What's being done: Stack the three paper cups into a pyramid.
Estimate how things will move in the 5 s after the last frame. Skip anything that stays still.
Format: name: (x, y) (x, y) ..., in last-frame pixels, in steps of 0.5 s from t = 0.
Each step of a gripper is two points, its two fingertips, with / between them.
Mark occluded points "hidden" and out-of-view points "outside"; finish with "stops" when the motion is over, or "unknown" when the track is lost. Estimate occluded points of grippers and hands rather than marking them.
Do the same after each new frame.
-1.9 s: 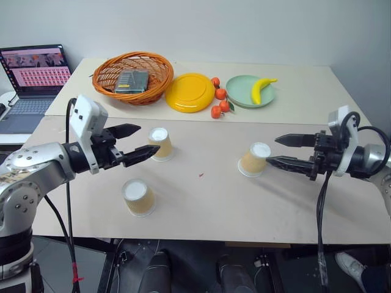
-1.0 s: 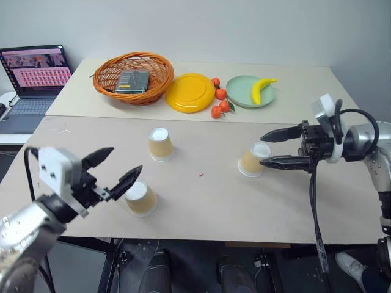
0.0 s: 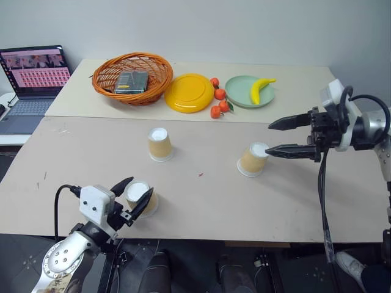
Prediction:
brown paper cup: (141, 198) (170, 164) (200, 155) (213, 164) (223, 172) stops
brown paper cup: (161, 145) (161, 145) hidden hidden (161, 145) (161, 145) (161, 145) (163, 144) (167, 143) (170, 142) (173, 148)
left gripper: (134, 177)/(153, 187) (171, 142)/(185, 159) (205, 132)/(217, 152) (220, 142)/(231, 165) (230, 148)/(241, 172) (204, 63)/(228, 84) (128, 94)/(157, 96) (146, 121)/(171, 126) (155, 133)/(178, 139) (158, 132)/(180, 137) (166, 135)/(182, 142)
right gripper: (268, 128)/(265, 151) (274, 132)/(268, 156) (278, 136)/(269, 160) (283, 138)/(271, 162) (284, 138)/(271, 162) (279, 133)/(266, 156) (270, 128)/(259, 151) (268, 128)/(258, 152) (267, 127)/(257, 152) (270, 125)/(259, 150) (271, 125)/(261, 150)

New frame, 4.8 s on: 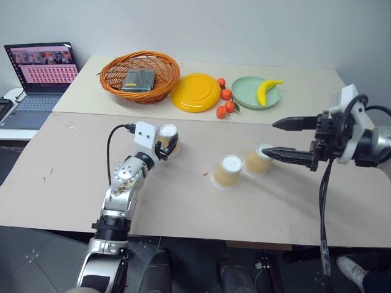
brown paper cup: (169, 141) (179, 157) (190, 174) (194, 178) (195, 177) (196, 174) (196, 171) stops
left gripper: (161, 129)/(178, 134) (174, 143)/(189, 154) (187, 156)/(201, 173) (191, 160)/(204, 178) (192, 160)/(205, 178) (193, 157)/(206, 176) (195, 153)/(209, 175) (189, 138)/(205, 162) (178, 116)/(196, 140) (169, 103)/(188, 128) (167, 116)/(184, 141)
right gripper: (272, 125)/(261, 150) (270, 124)/(261, 151) (268, 123)/(261, 151) (271, 124)/(265, 152) (276, 124)/(271, 154) (277, 124)/(271, 154) (278, 123)/(272, 153) (278, 130)/(270, 156) (276, 141)/(266, 162) (271, 149)/(259, 165) (262, 142)/(250, 159)

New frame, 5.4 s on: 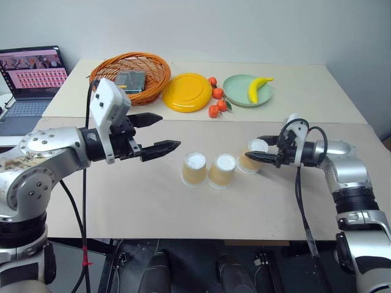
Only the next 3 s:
brown paper cup: (252, 156) (252, 125) (223, 122) (215, 146) (214, 151) stops
left gripper: (163, 118)/(181, 142) (165, 125)/(182, 149) (173, 132)/(190, 156) (173, 130)/(189, 154) (175, 130)/(191, 154) (175, 130)/(191, 154) (166, 125)/(184, 148)
right gripper: (255, 139)/(244, 154) (256, 103)/(243, 123) (224, 94)/(214, 119) (213, 122)/(206, 146) (211, 127)/(204, 152) (210, 126)/(203, 153) (254, 107)/(245, 131)

